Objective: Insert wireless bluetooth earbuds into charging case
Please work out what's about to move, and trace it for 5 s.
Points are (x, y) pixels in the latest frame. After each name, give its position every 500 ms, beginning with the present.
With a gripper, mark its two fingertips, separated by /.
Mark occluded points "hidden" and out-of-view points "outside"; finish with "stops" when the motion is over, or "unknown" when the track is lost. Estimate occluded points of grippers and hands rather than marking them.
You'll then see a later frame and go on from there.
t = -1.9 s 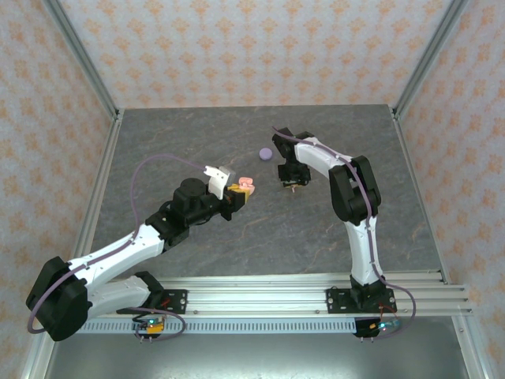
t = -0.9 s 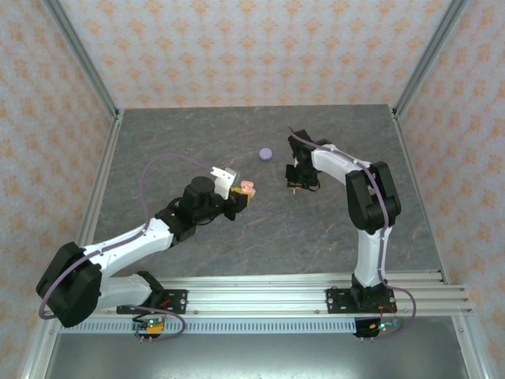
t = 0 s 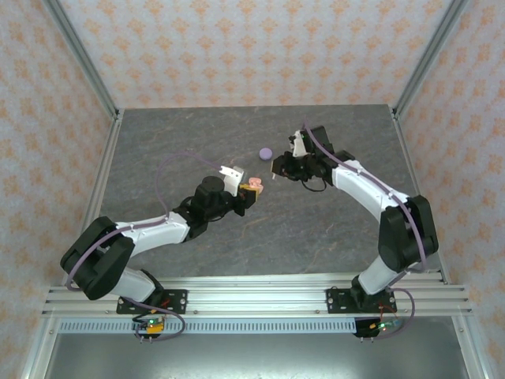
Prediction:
pink round charging case: (255, 186) (258, 181) (259, 180) (261, 179) (261, 178) (261, 178) (261, 178) (258, 180) (261, 188) (264, 194) (265, 195)
pink earbud: (274, 176) (266, 174) (265, 174) (264, 174) (264, 174) (263, 174) (263, 174) (261, 177) (265, 187) (268, 193) (269, 194)
left gripper: (249, 186)/(259, 190) (252, 182)/(261, 186) (253, 181)/(262, 185) (254, 180)/(264, 184) (255, 179)/(264, 183) (255, 179)/(265, 182) (255, 179)/(265, 182) (252, 180)/(262, 184) (255, 186)/(263, 193) (258, 191)/(266, 199) (258, 192)/(267, 200)
right gripper: (272, 171)/(275, 174) (264, 170)/(266, 173) (263, 170)/(265, 173) (262, 170)/(264, 173) (261, 170)/(264, 173) (261, 171)/(263, 174) (262, 171)/(264, 174) (272, 168)/(273, 171) (277, 172)/(278, 176) (274, 177)/(275, 181) (270, 181)/(272, 185)

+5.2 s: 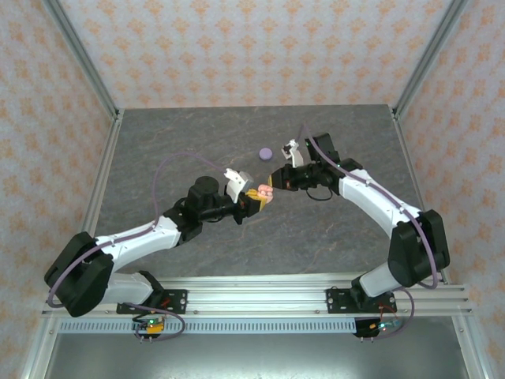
left gripper: (258, 191)/(267, 199) (258, 191)/(267, 199) (259, 190)/(267, 199) (260, 192)/(267, 201) (258, 189)/(266, 196) (259, 183)/(265, 191) (263, 182)/(266, 191) (241, 178)/(248, 186) (219, 175)/(231, 181) (197, 171)/(213, 175) (144, 175)/(188, 175)
right gripper: (269, 182)/(271, 186) (270, 182)/(271, 186) (270, 181)/(272, 185) (268, 183)/(270, 187) (270, 183)/(272, 187) (277, 183)/(279, 187) (288, 183)/(290, 187) (300, 181)/(307, 182) (312, 178)/(324, 178) (324, 175)/(341, 173) (337, 168)/(366, 171)

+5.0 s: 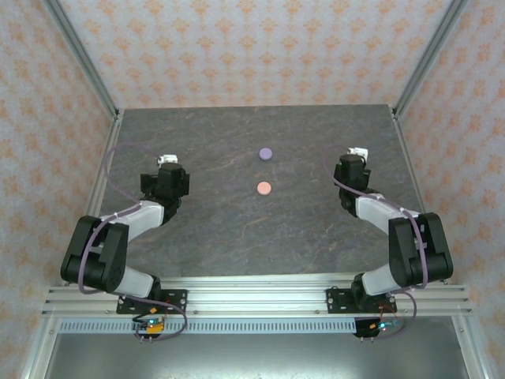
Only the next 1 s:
right gripper: (337, 168)/(366, 171) (344, 175)/(374, 181) (338, 173)/(379, 182)

